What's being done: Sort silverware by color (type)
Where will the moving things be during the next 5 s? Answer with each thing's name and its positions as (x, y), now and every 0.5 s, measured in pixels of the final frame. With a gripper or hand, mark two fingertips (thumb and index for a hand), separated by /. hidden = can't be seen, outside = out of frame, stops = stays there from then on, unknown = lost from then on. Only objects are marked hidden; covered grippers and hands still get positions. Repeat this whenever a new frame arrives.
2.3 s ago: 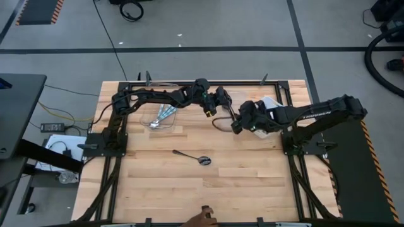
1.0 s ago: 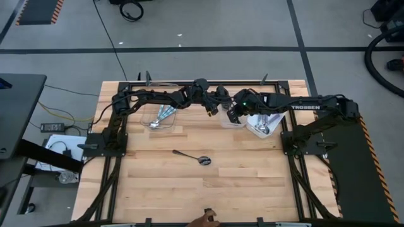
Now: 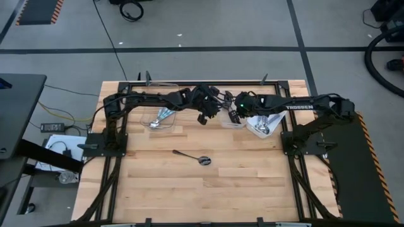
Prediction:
black spoon: (193, 158) (193, 158) (193, 158) (193, 158) (193, 158) (193, 158) (193, 158) hidden hidden hidden (225, 148)
robot's left gripper: (222, 106)/(220, 111) (215, 116)/(214, 118) (203, 136)/(203, 138) (200, 149)/(199, 155) (196, 155)/(195, 162) (194, 154)/(193, 159) (193, 158)/(193, 159) (195, 155)/(195, 155) (199, 147)/(199, 148) (215, 144)/(215, 144) (226, 147)/(226, 147)
robot's right gripper: (237, 111)/(237, 111) (237, 113)/(238, 113) (233, 112)/(236, 109) (230, 121)/(232, 118) (228, 129)/(229, 125) (228, 135)/(229, 131) (230, 141)/(231, 137) (233, 143)/(234, 139) (229, 143)/(231, 140) (227, 137)/(229, 134) (226, 139)/(228, 136)

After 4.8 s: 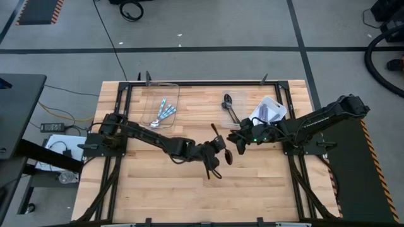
black spoon: (223, 146) (227, 148) (230, 147) (230, 143) (234, 133) (240, 121) (238, 113) (236, 107) (231, 102) (227, 94) (230, 96)
robot's left gripper: (223, 145)/(223, 145) (228, 147)/(228, 147) (231, 147)/(231, 147) (232, 142)/(231, 142) (232, 140)/(229, 143) (227, 144)/(227, 150) (222, 148)/(223, 154) (215, 153)/(214, 159) (199, 145)/(199, 152) (187, 135)/(187, 142) (180, 133)/(180, 139)
robot's right gripper: (227, 138)/(228, 136) (225, 140)/(226, 137) (224, 138)/(226, 134) (224, 136)/(224, 136) (226, 132)/(226, 132) (234, 114)/(235, 113) (233, 108)/(233, 107) (231, 104)/(231, 104) (226, 97)/(226, 96) (221, 88)/(221, 88) (224, 90)/(225, 89)

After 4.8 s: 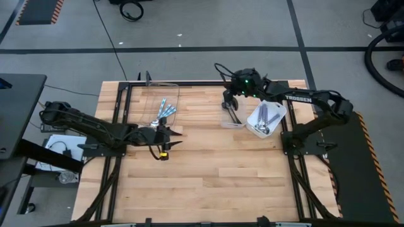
black spoon: (229, 93) (231, 98) (233, 102) (234, 104) (235, 106) (234, 110) stops
robot's left gripper: (183, 135)/(183, 141) (178, 131)/(178, 137) (177, 131)/(178, 137) (177, 131)/(178, 138) (177, 131)/(178, 138) (177, 131)/(178, 137) (176, 132)/(177, 138) (173, 130)/(174, 137) (164, 126)/(165, 132) (158, 122)/(159, 128) (156, 123)/(157, 128)
robot's right gripper: (224, 86)/(224, 86) (225, 92)/(226, 92) (226, 95)/(227, 94) (226, 95)/(227, 95) (228, 98)/(229, 98) (228, 106)/(228, 106) (230, 105)/(231, 105) (228, 103)/(231, 101) (228, 99)/(231, 96) (242, 101)/(244, 98) (249, 104)/(251, 102)

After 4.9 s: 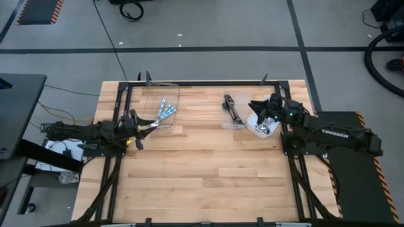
hand on the left: outside outside outside outside (1, 207)/(7, 203) (1, 199)/(4, 194) (1, 199)/(3, 194) (1, 201)/(5, 196) stops

